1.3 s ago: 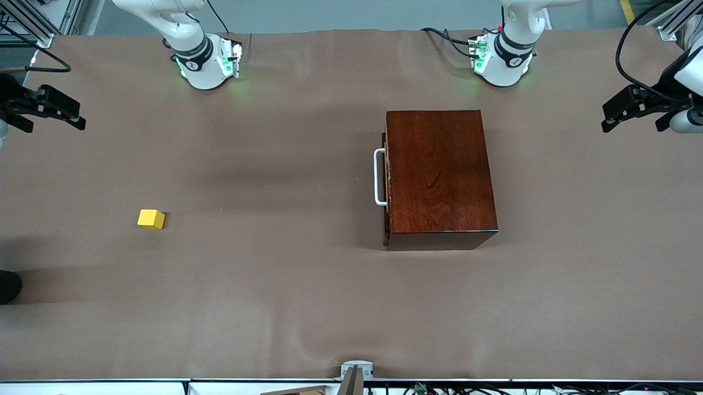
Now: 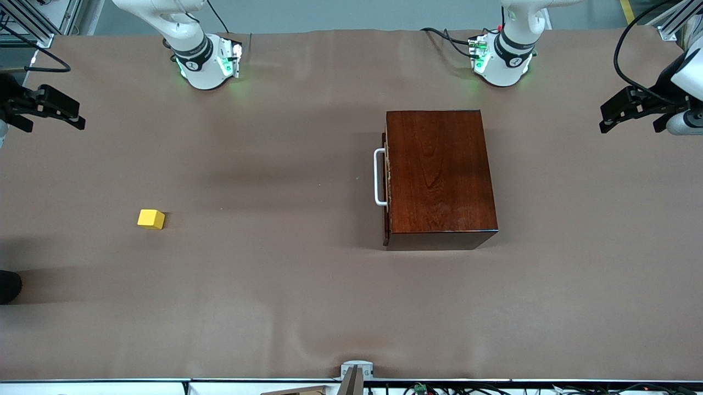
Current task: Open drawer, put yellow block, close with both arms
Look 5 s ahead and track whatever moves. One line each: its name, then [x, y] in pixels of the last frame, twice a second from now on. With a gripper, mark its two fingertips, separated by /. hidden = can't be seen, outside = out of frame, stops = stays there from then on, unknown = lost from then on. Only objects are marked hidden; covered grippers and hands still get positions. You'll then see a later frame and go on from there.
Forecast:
wooden drawer with white handle: [428, 179] [428, 179] [428, 179] [428, 179] [428, 179] [428, 179] [428, 179] [428, 179] [420, 179] [408, 179] [396, 179]
robot's left gripper: [603, 130]/[654, 128] [553, 126]/[601, 125] [454, 123]/[499, 129] [369, 128]/[408, 134] [332, 143]/[366, 143] [334, 153]/[364, 151] [346, 157]/[374, 152] [356, 166]/[383, 160] [349, 181]/[377, 173] [333, 182]/[362, 174] [315, 179]/[344, 171]
robot's right gripper: [34, 128]/[83, 125] [34, 128]/[82, 125] [34, 128]/[82, 125] [34, 128]/[82, 125] [34, 128]/[82, 125] [34, 128]/[82, 125] [34, 128]/[82, 125] [34, 128]/[82, 126] [34, 129]/[82, 127] [31, 131]/[79, 129] [28, 141]/[74, 141]

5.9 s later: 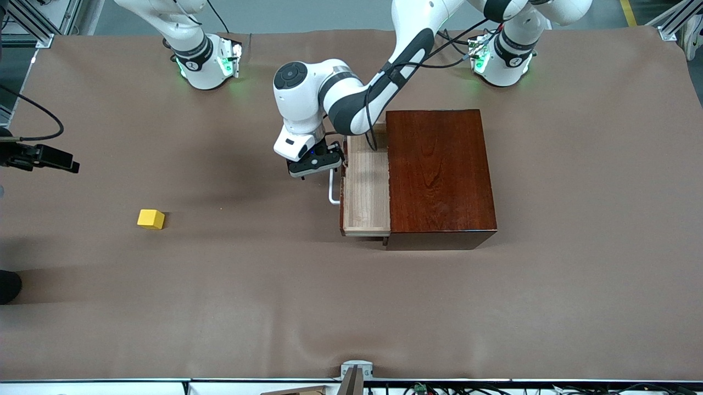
robot's left gripper: [303, 177]/[333, 169] [303, 177]/[333, 169] [301, 177]/[331, 169] [299, 176]/[329, 168] [322, 175]/[357, 163] [404, 170]/[445, 153] [519, 165]/[568, 152] [574, 156]/[626, 145] [606, 143]/[659, 136] [598, 129]/[647, 125] [596, 128]/[645, 125]
robot's right gripper: [33, 167]/[76, 169] [45, 181]/[86, 183] [58, 193]/[95, 195] [69, 202]/[104, 206] [88, 209]/[119, 213] [109, 210]/[138, 213] [121, 214]/[149, 217] [132, 219]/[159, 221] [143, 216]/[159, 217] [132, 210]/[149, 211] [130, 206]/[148, 206]

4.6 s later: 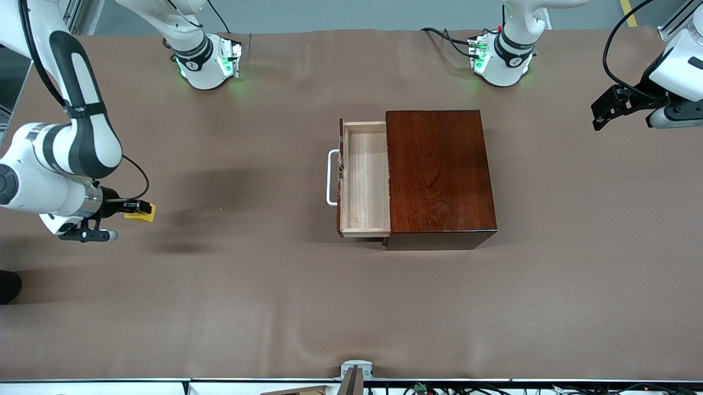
yellow block: [141, 212] [153, 208] [181, 202] [227, 192] [267, 183] [306, 179] [333, 175] [350, 171] [360, 169] [361, 173] [361, 175]
robot's right gripper: [130, 209]/[147, 210] [131, 204]/[149, 206] [170, 197]/[187, 204] [216, 187]/[231, 199] [263, 176]/[274, 192] [304, 174]/[311, 192] [333, 166]/[338, 184] [353, 160]/[357, 178] [364, 159]/[366, 177] [361, 165]/[363, 182] [361, 164]/[363, 194]

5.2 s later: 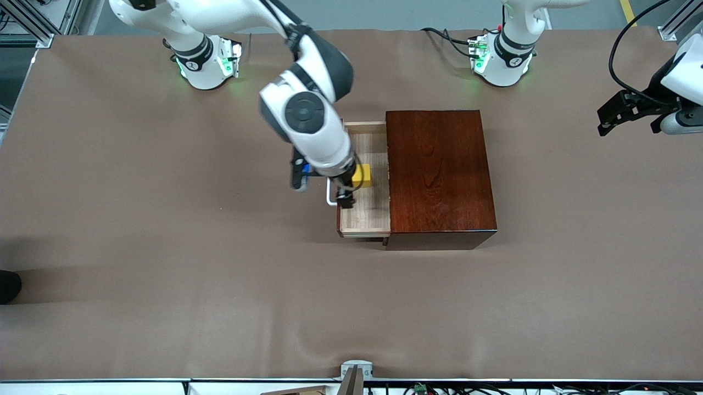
wooden drawer with white handle: [382, 179] [382, 179] [382, 179] [382, 179] [382, 179] [382, 179] [382, 179] [382, 179] [382, 179] [398, 179] [417, 179]
robot's left gripper: [603, 133]/[652, 130] [602, 134]/[651, 131] [603, 135]/[652, 132] [597, 138]/[646, 136] [596, 137]/[645, 135] [507, 133]/[554, 136] [351, 151]/[388, 141] [289, 175]/[319, 159] [285, 187]/[310, 171] [305, 191]/[325, 171] [342, 198]/[356, 173]
robot's right gripper: [350, 169]/[350, 202] [287, 182]/[285, 220] [263, 162]/[265, 201] [252, 163]/[257, 202] [223, 153]/[233, 192] [208, 152]/[221, 190] [188, 151]/[205, 188] [143, 157]/[168, 189] [86, 155]/[119, 174] [47, 151]/[91, 157] [9, 129]/[57, 124]

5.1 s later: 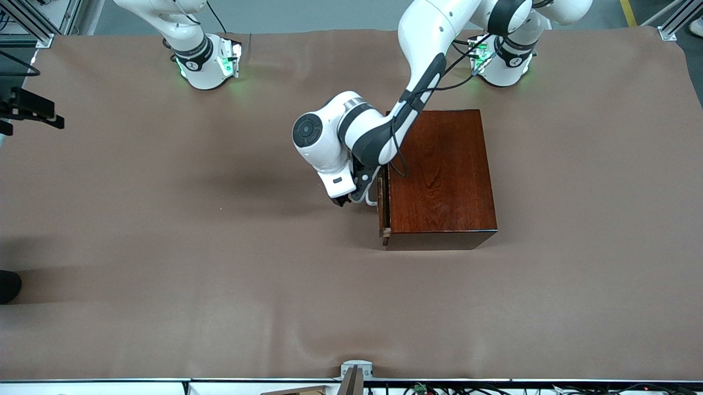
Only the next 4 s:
robot's left gripper: [348, 199]/[362, 174] [359, 199]/[371, 172] [361, 201]/[372, 174] [356, 187]/[380, 161] [422, 175]/[459, 153] [519, 151]/[564, 140] [587, 139]/[634, 132] [600, 140]/[648, 137] [612, 145]/[662, 143]
robot's right gripper: [14, 130]/[62, 124] [30, 125]/[77, 118] [29, 122]/[76, 115] [26, 121]/[73, 116] [24, 121]/[72, 116] [19, 121]/[68, 115] stops

